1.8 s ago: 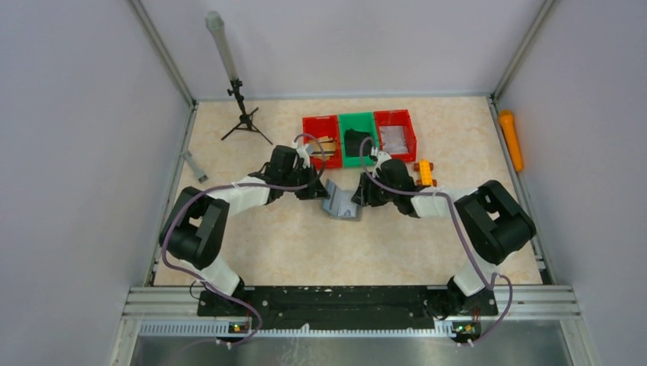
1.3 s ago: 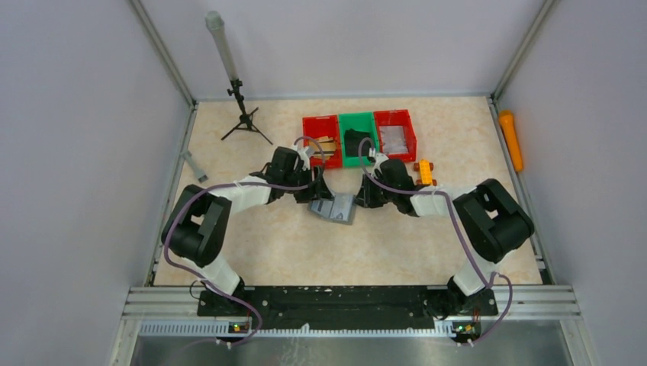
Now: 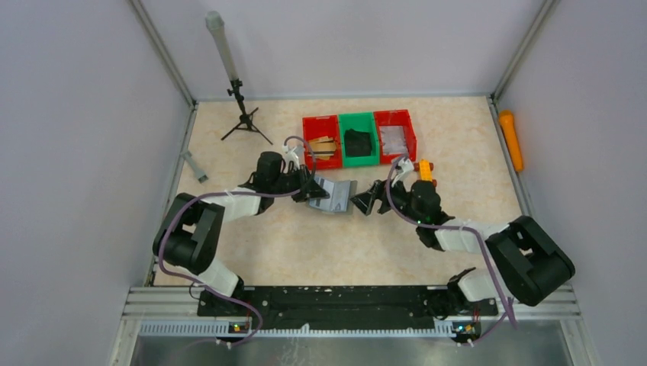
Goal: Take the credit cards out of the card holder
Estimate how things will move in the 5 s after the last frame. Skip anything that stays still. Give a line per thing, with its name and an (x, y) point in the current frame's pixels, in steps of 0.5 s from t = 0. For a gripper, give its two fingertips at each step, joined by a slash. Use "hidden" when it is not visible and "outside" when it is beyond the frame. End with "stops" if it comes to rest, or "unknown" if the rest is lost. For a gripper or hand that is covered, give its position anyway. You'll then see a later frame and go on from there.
silver credit card: (341, 196) (342, 194) (344, 191) (349, 190) (351, 189) (347, 188) (345, 188) (344, 189) (343, 189) (338, 188) (332, 186)
robot's left gripper: (327, 195)/(329, 195) (329, 193)/(330, 193) (322, 189)/(327, 188) (309, 188)/(318, 187) (328, 194)/(333, 195) (333, 196)/(338, 197) (336, 192)/(339, 193) (336, 193)/(336, 193) (335, 192)/(335, 192) (330, 189)/(330, 189) (327, 189)/(327, 189)
robot's right gripper: (350, 197)/(367, 190) (343, 197)/(349, 193) (348, 192)/(349, 192) (354, 193)/(354, 193) (353, 191)/(353, 191) (349, 190)/(349, 190) (347, 192)/(347, 192) (346, 193)/(346, 193) (350, 191)/(350, 191) (357, 187)/(357, 187) (352, 193)/(356, 195)

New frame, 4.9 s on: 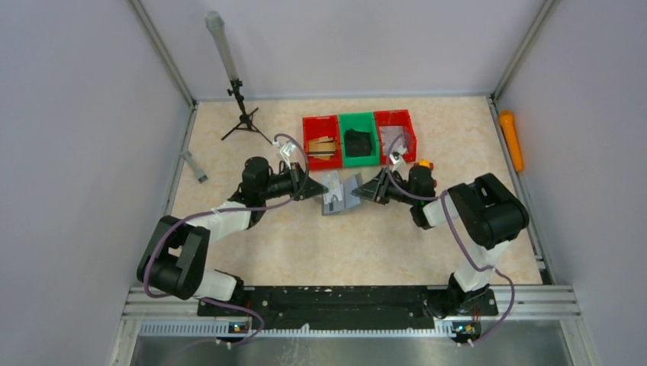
silver credit card: (332, 186) (333, 187) (336, 190) (343, 196) (344, 196) (348, 188) hidden hidden hidden hidden hidden
robot's left gripper: (328, 189)/(328, 189) (327, 189)/(327, 189) (333, 192)/(333, 192) (339, 199)/(339, 199) (339, 198)/(340, 199) (323, 189)/(332, 192) (311, 185)/(323, 187) (307, 185)/(319, 186) (306, 192)/(318, 192) stops
robot's right gripper: (353, 191)/(355, 192) (363, 186)/(373, 187) (357, 190)/(362, 187) (350, 198)/(351, 195) (349, 197)/(349, 197) (357, 186)/(357, 186) (391, 154)/(391, 154) (400, 140)/(400, 140) (397, 131)/(397, 131) (393, 133)/(393, 134) (394, 131)/(395, 138)

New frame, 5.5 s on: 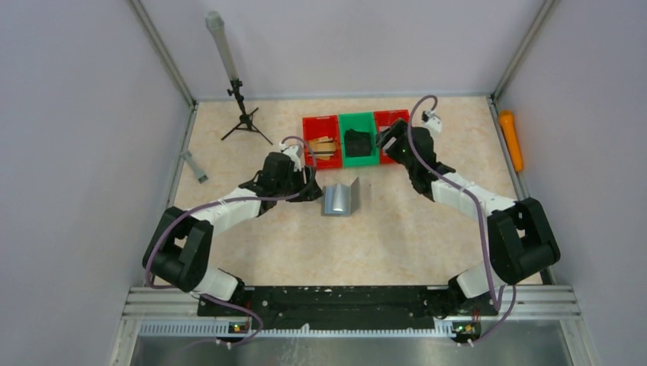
robot's left gripper: (308, 194)/(323, 193) (311, 199)/(321, 198) (317, 200)/(317, 200) (323, 196)/(323, 196) stops
robot's right gripper: (377, 135)/(393, 146) (342, 180)/(363, 179) (334, 197)/(356, 193) (331, 196)/(349, 193) (341, 190)/(364, 187) (358, 186)/(383, 186) (336, 189)/(357, 184) (332, 194)/(346, 190) (333, 195)/(349, 191) (351, 188)/(372, 186) (359, 182)/(381, 182)

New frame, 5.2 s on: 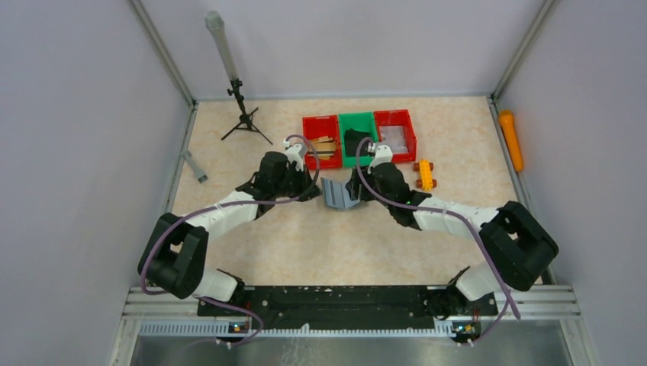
grey card holder: (342, 194) (342, 195) (343, 195) (343, 195) (342, 196) (341, 197) (340, 195) (340, 186) stops
robot's left gripper: (321, 192)/(321, 192) (319, 195)/(319, 195) (315, 196)/(315, 196) (309, 202)/(323, 201) (323, 199)/(333, 195) (329, 199)/(330, 198) (326, 196)/(327, 195) (328, 190)/(328, 190) stops
robot's right gripper: (348, 184)/(364, 182) (339, 192)/(342, 191) (345, 191)/(347, 191) (344, 191)/(346, 191) (342, 191)/(343, 191) (341, 193)/(342, 193) (342, 193)/(346, 193) (337, 186)/(341, 185) (337, 181)/(339, 180) stops

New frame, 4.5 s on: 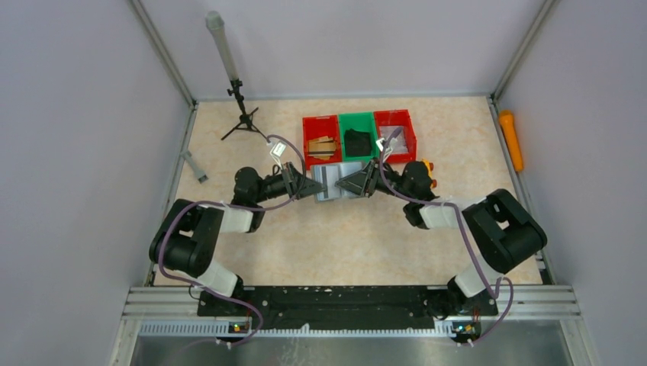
grey card holder: (338, 181) (339, 182) (340, 183) (340, 186) (341, 187) (341, 187) (341, 188) (340, 200) (341, 215) (337, 215) (335, 216)
robot's left gripper: (327, 187)/(327, 187) (327, 187)/(327, 187) (331, 193)/(333, 194) (330, 194)/(331, 195) (330, 195)/(331, 195) (330, 194)/(331, 195) (331, 195)/(331, 196) (329, 197)/(332, 197) (330, 193)/(330, 193) (318, 193)/(318, 193) (305, 198)/(305, 198)
robot's right gripper: (336, 183)/(338, 181) (338, 181)/(338, 181) (340, 183)/(340, 183) (345, 181)/(345, 181) (344, 182)/(345, 182) (340, 186)/(341, 185) (340, 187)/(340, 187) (338, 189)/(338, 189) (341, 188)/(341, 188) (343, 191)/(344, 191) (338, 192)/(347, 192)

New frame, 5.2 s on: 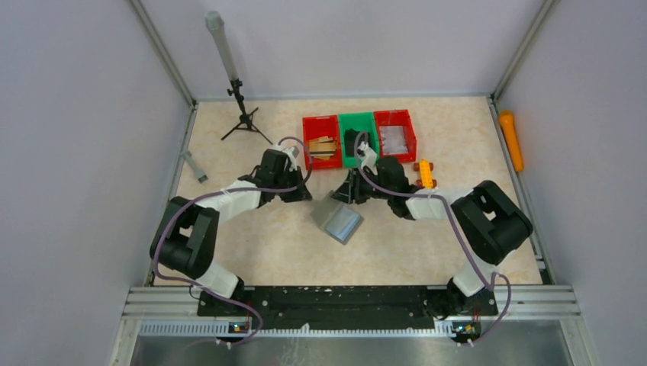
grey card holder: (337, 217) (339, 221) (337, 221) (338, 219) (336, 218) (334, 214) (327, 208) (325, 207) stops
robot's left gripper: (310, 197)/(311, 197) (322, 198)/(330, 197) (322, 208)/(327, 206) (311, 198)/(323, 198) (316, 212)/(323, 210) (319, 206)/(319, 206) (310, 204)/(310, 204) stops
robot's right gripper: (332, 196)/(336, 195) (332, 203)/(334, 203) (334, 201)/(336, 201) (335, 195)/(341, 194) (338, 194)/(346, 192) (337, 193)/(356, 190) (350, 198)/(364, 196) (343, 205)/(352, 205) (341, 207)/(347, 206) (338, 206)/(341, 205) (337, 206)/(339, 205)

